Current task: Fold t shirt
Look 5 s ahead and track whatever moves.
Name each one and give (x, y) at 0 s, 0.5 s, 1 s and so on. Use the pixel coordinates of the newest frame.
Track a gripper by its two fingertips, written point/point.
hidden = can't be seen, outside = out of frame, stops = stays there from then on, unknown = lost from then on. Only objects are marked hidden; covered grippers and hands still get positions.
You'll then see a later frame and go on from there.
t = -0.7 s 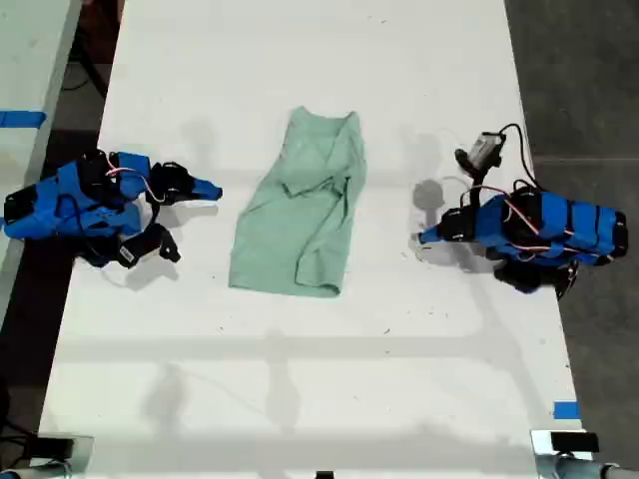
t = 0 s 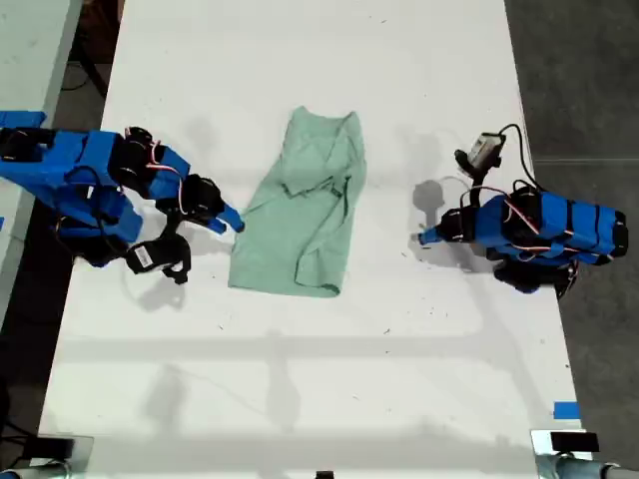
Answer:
green t-shirt: (304, 211) (296, 211) (288, 212) (285, 211) (291, 207) (294, 204) stops
robot's left gripper: (236, 228)/(244, 226) (252, 247)/(268, 248) (250, 247)/(253, 247) (226, 234)/(227, 234) (265, 224)/(266, 224) (290, 239)/(309, 243) (240, 189)/(241, 189) (220, 226)/(220, 226) (222, 217)/(222, 216) stops

